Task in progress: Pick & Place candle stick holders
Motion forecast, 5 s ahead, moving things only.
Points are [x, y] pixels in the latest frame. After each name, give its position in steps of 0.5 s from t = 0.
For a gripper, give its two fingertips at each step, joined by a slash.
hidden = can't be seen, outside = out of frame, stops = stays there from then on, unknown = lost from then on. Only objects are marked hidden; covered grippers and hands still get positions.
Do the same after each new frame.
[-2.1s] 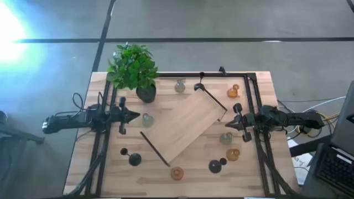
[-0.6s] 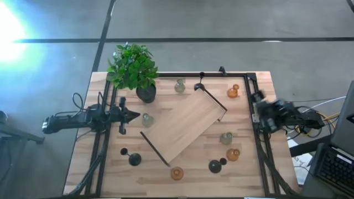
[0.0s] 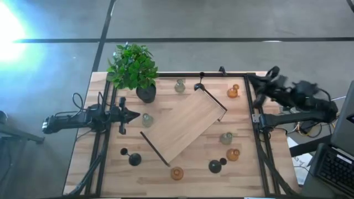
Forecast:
amber glass candle holder: [233, 92] [233, 92] [233, 92] [233, 92] [233, 92] [233, 92] [232, 92] [232, 92] [231, 92] [233, 88] [227, 82]
robot's right gripper: [245, 75]/[245, 75] [243, 81]/[243, 81] [238, 86]/[238, 86] [234, 87]/[234, 87] [229, 87]/[234, 84] [231, 91]/[237, 87] [231, 90]/[235, 88] [230, 90]/[233, 87] [229, 91]/[231, 88] [236, 89]/[236, 88] [232, 77]/[233, 77]

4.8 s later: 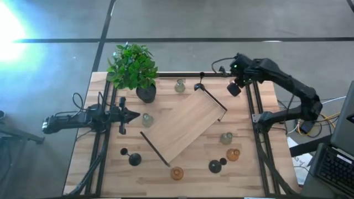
amber glass candle holder: [235, 83] [216, 81] [210, 87] [204, 93] [200, 97] [199, 96] stops
robot's right gripper: [237, 81]/[237, 81] [221, 78]/[221, 78] [202, 87]/[202, 86] [201, 92]/[201, 91] [200, 94]/[200, 93] [201, 94]/[201, 93] [200, 95]/[200, 94] [199, 95]/[198, 93] [198, 95]/[197, 91] [200, 96]/[198, 91] [201, 89]/[201, 83]

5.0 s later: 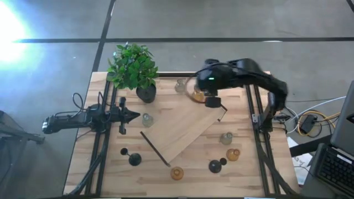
amber glass candle holder: [233, 155] [233, 155] [233, 155] [233, 155] [233, 155] [233, 155] [234, 151] [236, 146] [228, 127] [215, 114] [206, 109]
robot's right gripper: [201, 89]/[201, 83] [220, 112]/[221, 108] [238, 133]/[239, 131] [240, 146]/[244, 142] [238, 152]/[242, 148] [237, 152]/[240, 149] [237, 152]/[240, 150] [240, 150]/[240, 150] [233, 124]/[233, 124] [220, 111]/[220, 111] [207, 107]/[207, 107]

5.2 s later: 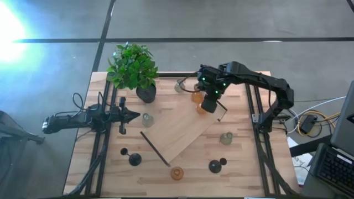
robot's left gripper: [140, 115]/[140, 115] [140, 115]/[140, 115] [140, 115]/[140, 115] [140, 115]/[140, 115] [140, 115]/[140, 115] [140, 115]/[140, 115] [140, 115]/[140, 115] [140, 115]/[140, 115] [140, 115]/[140, 115] [139, 111]/[139, 112] [104, 96]/[104, 97]
robot's right gripper: [205, 104]/[205, 103] [205, 104]/[205, 104] [204, 104]/[204, 103] [204, 103]/[204, 103] [204, 102]/[205, 100] [203, 103]/[204, 100] [202, 102]/[203, 99] [204, 98]/[205, 94] [211, 93]/[211, 91] [226, 88]/[226, 88] [223, 86]/[223, 86]

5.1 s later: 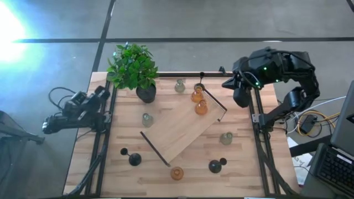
robot's left gripper: [101, 98]/[100, 99] [114, 97]/[114, 98] [141, 123]/[141, 123] [161, 152]/[161, 152] [178, 160]/[178, 160] [172, 165]/[172, 165] [172, 168]/[172, 168] [177, 173]/[173, 176] [177, 172]/[170, 176] [175, 175]/[169, 178] [175, 178]/[168, 181]
robot's right gripper: [222, 86]/[222, 86] [223, 86]/[223, 86] [223, 84]/[223, 84] [223, 81]/[223, 81] [223, 80]/[223, 80] [223, 79]/[223, 79] [224, 75]/[224, 75] [223, 71]/[223, 71] stops

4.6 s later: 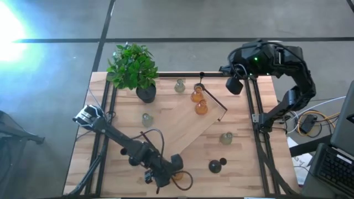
amber glass candle holder: [177, 173] [177, 173] [177, 173] [177, 173] [177, 173] [178, 174] [179, 175] [181, 176] [185, 175] [192, 162] [202, 131]
robot's left gripper: [174, 176]/[168, 179] [175, 179]/[169, 181] [177, 177]/[171, 180] [178, 173]/[173, 176] [176, 173]/[171, 176] [176, 175]/[174, 177] [178, 176]/[175, 178] [179, 177]/[178, 177] [182, 176]/[181, 176] [188, 159]/[188, 160] [194, 126]/[193, 127]
robot's right gripper: [223, 70]/[223, 70] [224, 70]/[224, 70] [224, 70]/[224, 70] [225, 70]/[225, 70] [228, 70]/[228, 70] [231, 70]/[231, 70] [231, 70]/[231, 70] [232, 70]/[232, 70] [232, 71]/[232, 71] [231, 76]/[231, 76] [227, 97]/[227, 97]

